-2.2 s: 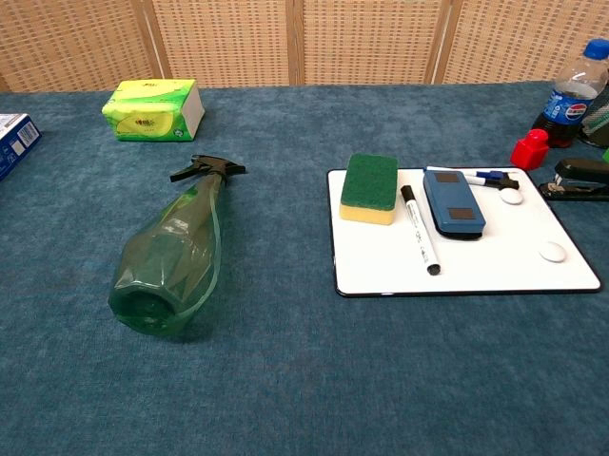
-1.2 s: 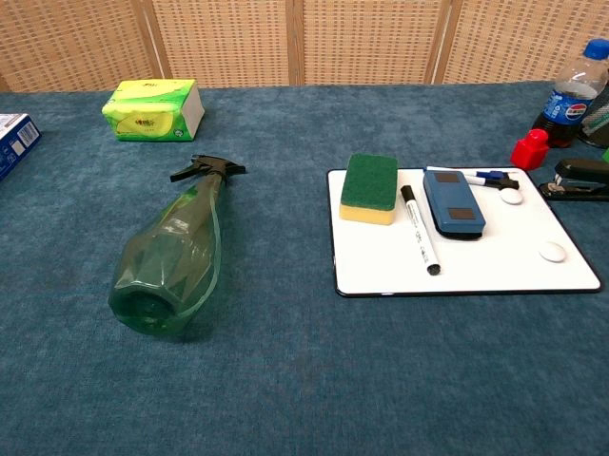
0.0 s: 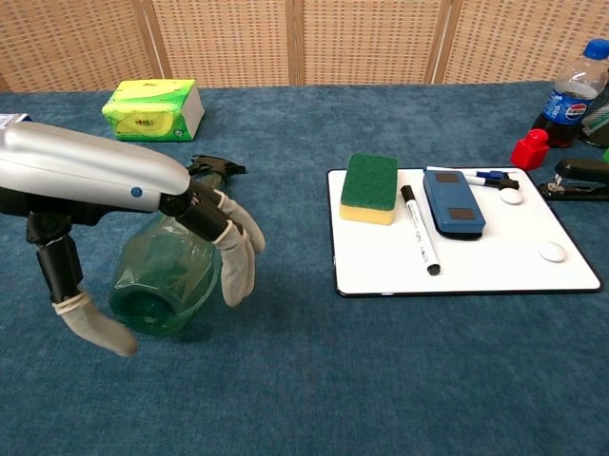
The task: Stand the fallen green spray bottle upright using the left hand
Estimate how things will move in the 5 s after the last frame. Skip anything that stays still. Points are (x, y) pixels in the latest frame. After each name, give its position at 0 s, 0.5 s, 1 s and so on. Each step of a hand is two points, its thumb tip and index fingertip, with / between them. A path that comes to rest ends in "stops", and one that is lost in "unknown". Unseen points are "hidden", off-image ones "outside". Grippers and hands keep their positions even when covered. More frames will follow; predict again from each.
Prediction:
green spray bottle: (174, 253) (174, 253) (163, 240) (147, 216) (132, 200) (132, 192) stops
five-fingered robot hand: (132, 350)/(232, 303) (121, 387)/(217, 342) (65, 376)/(161, 336) (2, 335)/(84, 301) (0, 293)/(43, 263) (3, 250)/(62, 222) (15, 187)/(82, 158) (48, 123)/(95, 91) (107, 135)/(125, 109) (176, 159)/(173, 147) (155, 190)/(188, 154)

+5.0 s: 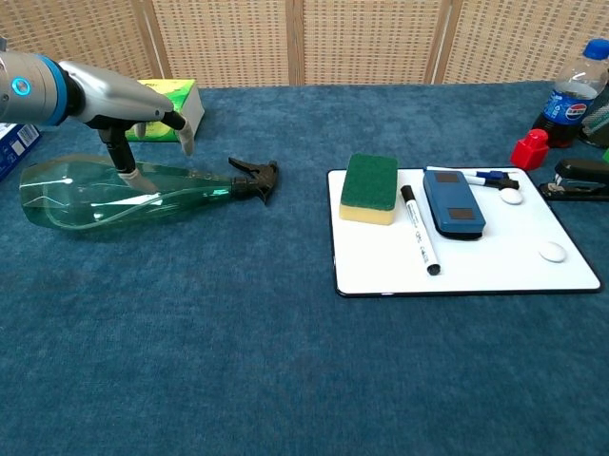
green spray bottle: (135, 192) (135, 192) (135, 192) (134, 190) (136, 171) (135, 131) (128, 84) (125, 86) (138, 114) (150, 136) (149, 148)
five-fingered robot hand: (155, 190)/(188, 154) (174, 202)/(202, 165) (201, 214)/(225, 175) (199, 211)/(222, 183) (201, 173)/(216, 145) (190, 99)/(197, 69) (143, 18)/(144, 0) (101, 5)/(99, 0) (110, 34)/(101, 5) (129, 77)/(108, 24) (118, 89)/(106, 44)

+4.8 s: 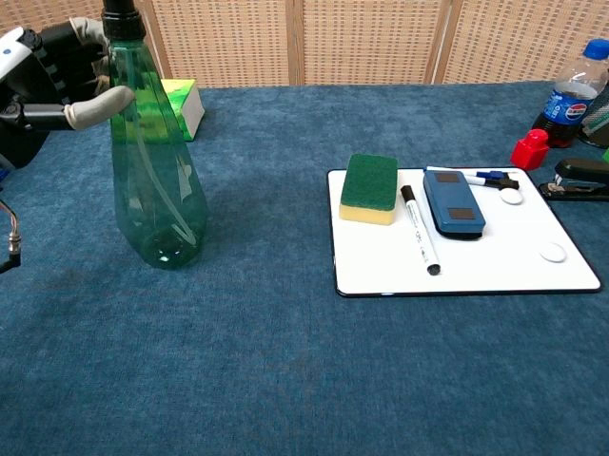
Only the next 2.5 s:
green spray bottle: (153, 145) (142, 153) (136, 152) stops
five-fingered robot hand: (131, 93)/(110, 42) (98, 84)/(99, 48) (54, 47)/(88, 46) (63, 40)/(78, 49) outside outside

